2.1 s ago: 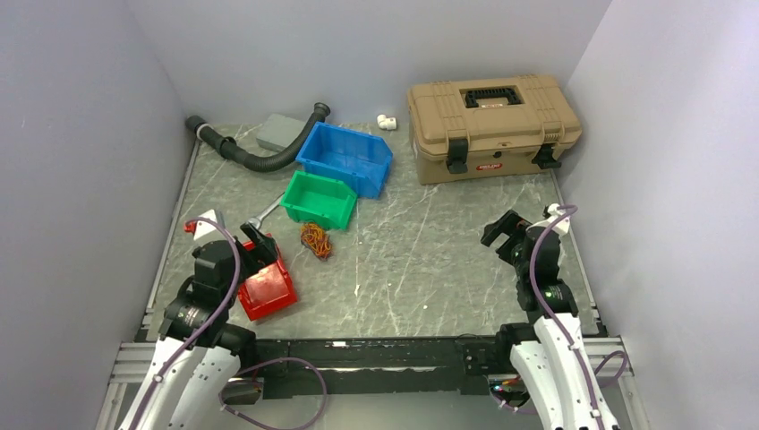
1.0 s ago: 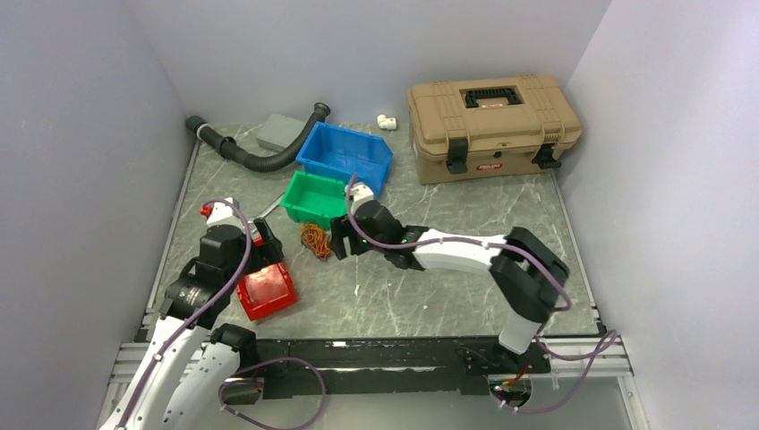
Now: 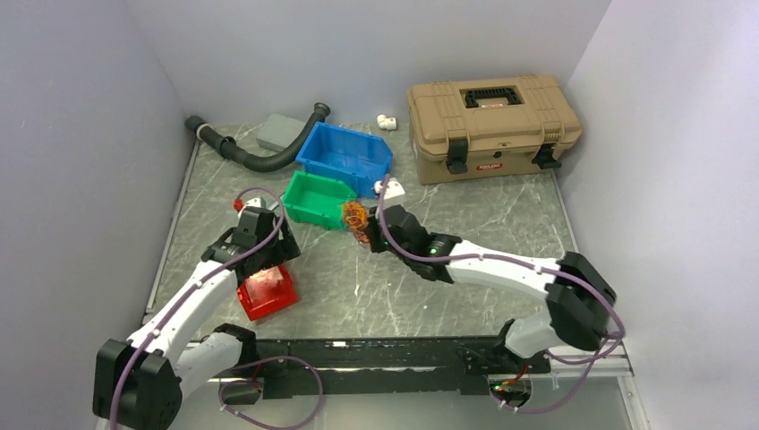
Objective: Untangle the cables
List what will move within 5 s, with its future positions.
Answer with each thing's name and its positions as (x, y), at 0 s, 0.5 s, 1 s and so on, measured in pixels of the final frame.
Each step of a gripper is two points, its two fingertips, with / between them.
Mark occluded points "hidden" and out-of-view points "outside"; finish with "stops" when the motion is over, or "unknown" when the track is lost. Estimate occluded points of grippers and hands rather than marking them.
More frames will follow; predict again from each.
tangled cable bundle: (356, 220) (420, 201) (445, 196) (463, 194) (458, 199) (424, 214) (390, 228) (381, 237) (395, 239) (382, 239) (367, 246)
red plastic bin: (264, 280) (296, 280) (353, 261) (414, 239) (448, 227) stops
robot's left gripper: (268, 261)/(296, 250) (309, 268)/(313, 267) (418, 251)/(421, 251) (430, 211)/(460, 220) (367, 208)/(388, 219) (380, 219)/(386, 222) (372, 223)/(372, 223) (386, 255)/(386, 255) (387, 244)/(387, 245) (359, 236)/(359, 236) (356, 252)/(356, 252)
robot's right gripper: (367, 229)/(367, 229) (429, 215)/(430, 215) (484, 207)/(484, 207) (508, 209)/(509, 210) (441, 213)/(442, 213) (390, 225)/(390, 225) (394, 227)/(418, 219) (380, 238)/(393, 227) (407, 223)/(408, 223) (463, 215)/(464, 215) (416, 233)/(441, 228)

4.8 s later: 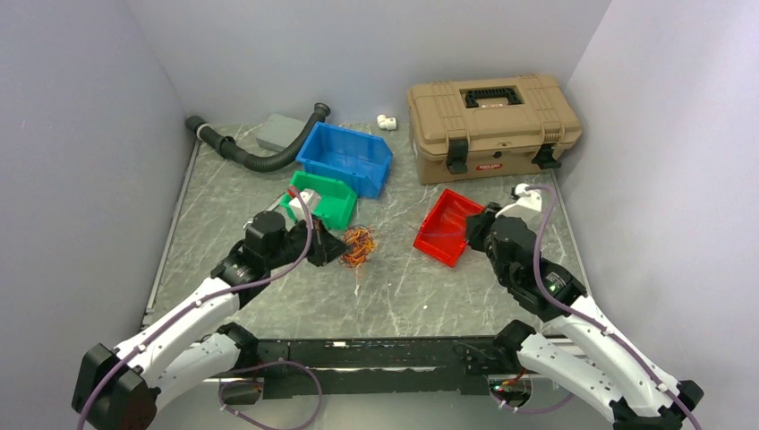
tangled cable bundle: (358, 246) (380, 246) (394, 245) (412, 250) (423, 261) (404, 247) (389, 234) (387, 238) (383, 231) (374, 232) (380, 253)
robot's left gripper: (350, 246)/(350, 246) (371, 247)/(371, 247) (381, 245)/(381, 245) (349, 234)/(349, 234) (362, 244)/(378, 256) (391, 248)/(393, 250) (381, 241)/(381, 241) (377, 245)/(377, 245) (361, 238)/(361, 238) (301, 229)/(301, 229) (320, 230)/(341, 238)
robot's right gripper: (468, 217)/(475, 219) (385, 263)/(397, 252) (400, 248)/(401, 248) (453, 238)/(454, 238) (412, 228)/(412, 228) (394, 226)/(394, 226) (409, 238)/(433, 230) (392, 266)/(409, 249) (417, 234)/(418, 233) (460, 227)/(461, 227) (410, 232)/(411, 232)

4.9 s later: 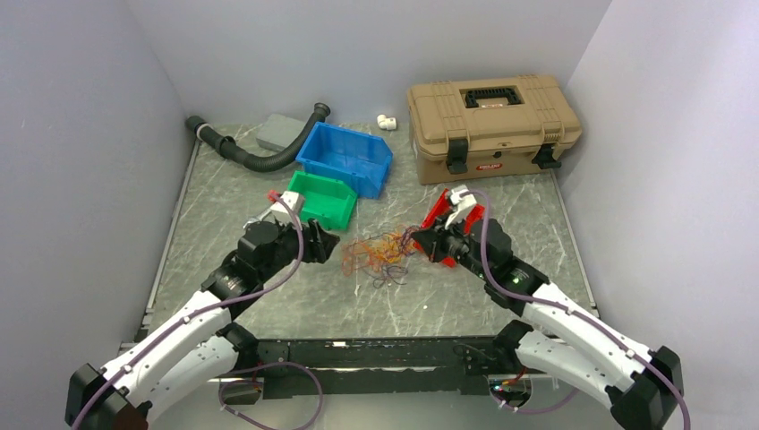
tangled cable bundle: (379, 254) (382, 246) (388, 245) (385, 233) (379, 259) (376, 264) (373, 269) (373, 273) (382, 265) (397, 242) (390, 250)
robot's left gripper: (317, 231)/(338, 237) (355, 226)/(372, 241) (386, 230)/(386, 230) (353, 229)/(353, 229) (360, 235)/(360, 235) (362, 238)/(362, 238) (363, 245)/(363, 245) (366, 251)/(366, 251) (367, 252)/(367, 252) (316, 232)/(316, 232) (269, 234)/(269, 234)
robot's right gripper: (414, 232)/(414, 232) (399, 218)/(400, 218) (399, 211)/(399, 211) (467, 198)/(468, 198) (391, 222)/(406, 207) (394, 239)/(415, 228) (388, 242)/(414, 233) (378, 242)/(397, 240) (372, 266)/(372, 266) (465, 213)/(466, 213) (479, 218)/(480, 219)

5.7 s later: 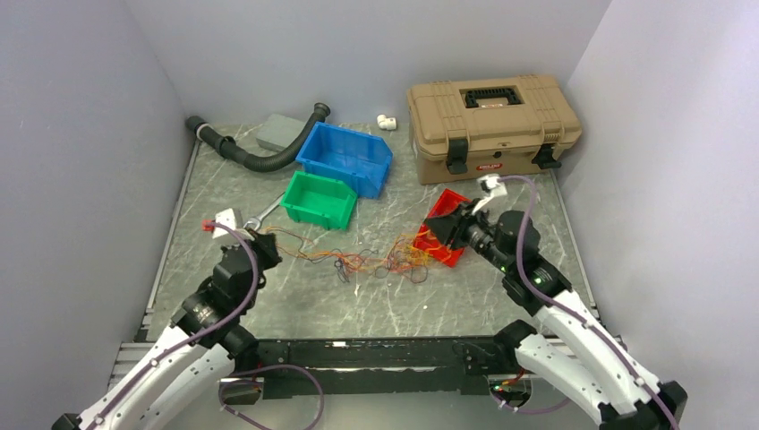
tangled cable bundle: (379, 260) (377, 265) (375, 271) (375, 271) (375, 271) (375, 271) (375, 271) (377, 270) (377, 270) (375, 269) (365, 257)
red plastic bin: (448, 227) (450, 228) (452, 229) (486, 222) stops
robot's left gripper: (272, 233)/(272, 233) (285, 223)/(285, 223) (296, 224)/(296, 224) (304, 227)/(304, 227) (314, 232)/(315, 232) (322, 227)/(342, 236) (348, 231)/(364, 241) (373, 247)/(383, 254) (367, 242)/(377, 253) (375, 252)/(378, 257) (339, 246)/(339, 246)
robot's right gripper: (426, 219)/(432, 218) (418, 225)/(447, 229) (424, 225)/(452, 236) (460, 207)/(488, 220) (413, 225)/(438, 222) (401, 251)/(418, 251) (405, 244)/(405, 244) (407, 227)/(407, 227) (406, 229)/(407, 229) (406, 228)/(407, 228) (470, 202)/(470, 202)

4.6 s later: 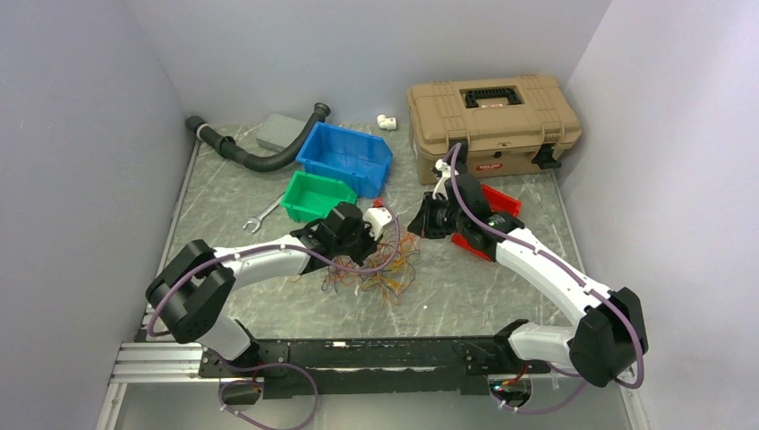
tangled cable bundle: (375, 268) (361, 252) (327, 258) (323, 261) (324, 262) (324, 263) (325, 263) (342, 250) (362, 244) (379, 243) (372, 248)
robot's left gripper: (376, 249)/(376, 249) (318, 242)/(318, 242) (276, 245)/(276, 245) (291, 246)/(291, 246) (300, 244)/(300, 244) (300, 243)/(300, 243) (300, 243)/(300, 243) (284, 244)/(284, 244) (256, 252)/(256, 252) (213, 235)/(213, 235) (246, 181)/(246, 181)
robot's right gripper: (410, 228)/(410, 228) (493, 198)/(494, 199) (538, 200)/(538, 200) (475, 191)/(495, 196) (379, 255)/(398, 243) (359, 247)/(369, 242) (363, 244)/(364, 244) (421, 208)/(421, 208) (509, 195)/(510, 195) (507, 185)/(507, 185) (393, 222)/(413, 213)

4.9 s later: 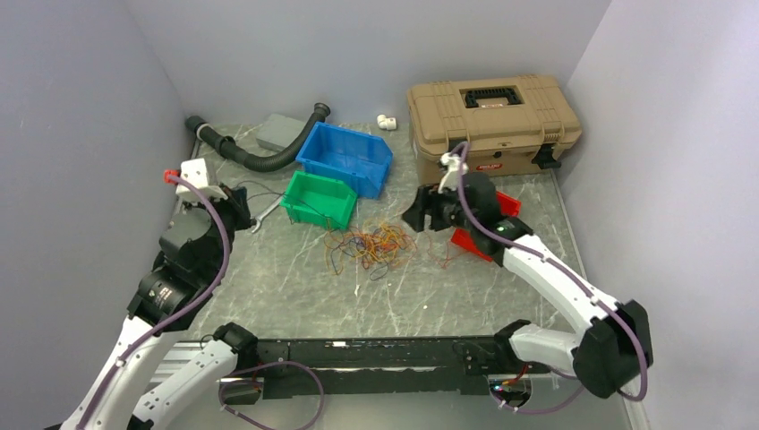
tangled cable bundle: (372, 248) (370, 249) (370, 250) (375, 251) (375, 252) (375, 253) (375, 253) (376, 258) stops
robot's left gripper: (243, 187)/(243, 187) (254, 168)/(254, 168) (163, 145)/(163, 145) (183, 149)/(183, 149) (254, 169)/(254, 169) (181, 166)/(181, 166) (160, 167)/(160, 167) (198, 198)/(224, 195) (275, 216)/(311, 226) (325, 223)/(346, 233) (338, 230)/(338, 230)
robot's right gripper: (403, 216)/(424, 210) (347, 250)/(363, 231) (382, 248)/(388, 246) (393, 233)/(401, 231) (369, 243)/(388, 227) (350, 250)/(366, 231) (343, 257)/(349, 247) (342, 240)/(342, 240) stops

